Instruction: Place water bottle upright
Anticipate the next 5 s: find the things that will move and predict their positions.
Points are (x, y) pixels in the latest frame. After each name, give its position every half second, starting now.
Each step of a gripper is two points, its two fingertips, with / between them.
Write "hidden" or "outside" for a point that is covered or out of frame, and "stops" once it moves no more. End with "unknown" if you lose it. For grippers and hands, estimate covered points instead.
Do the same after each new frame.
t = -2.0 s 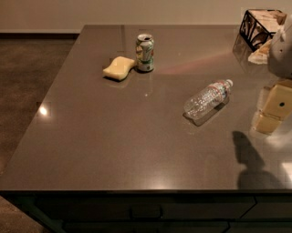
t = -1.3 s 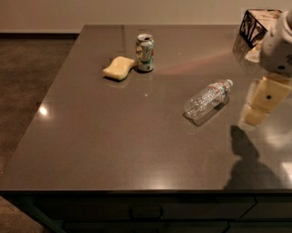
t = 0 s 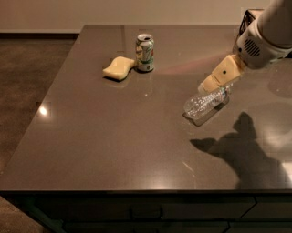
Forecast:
robot gripper: (200, 91)/(258, 62) (197, 86)/(262, 70) (195, 86)/(261, 75) (192, 87)/(259, 78) (192, 86)/(261, 78) (188, 80)/(259, 78) (189, 73)/(259, 83) (191, 76)/(256, 93) (192, 81)/(253, 103) (194, 91)/(237, 109) (196, 91)/(224, 104)

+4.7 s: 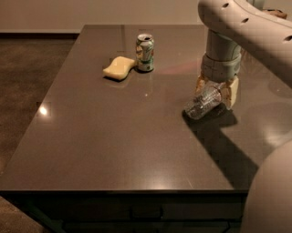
clear plastic water bottle: (208, 99) (206, 95) (202, 86) (199, 75) (199, 73) (196, 73) (190, 68) (187, 64) (186, 63) (176, 59) (169, 60)
robot gripper: (196, 93)/(229, 109) (196, 91)/(222, 101) (191, 83)/(216, 88) (186, 75)/(211, 73) (184, 74)/(207, 68) (181, 74)/(201, 65) (175, 70)/(194, 59) (172, 67)/(190, 55) (170, 65)/(188, 54) (162, 61)/(181, 51) (155, 61)/(177, 52)

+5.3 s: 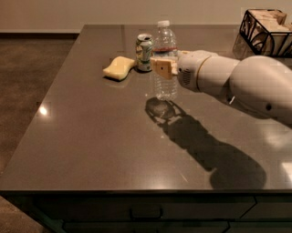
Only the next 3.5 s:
clear plastic water bottle: (165, 62) (164, 64) (162, 67) (161, 70) (160, 73) (159, 75) (159, 76) (159, 77)
robot gripper: (151, 62)/(175, 53) (150, 63)/(176, 56) (149, 65)/(175, 58) (148, 67)/(174, 61) (147, 68)/(173, 63) (147, 69)/(173, 64) (147, 70)/(173, 65) (133, 80)/(186, 64)

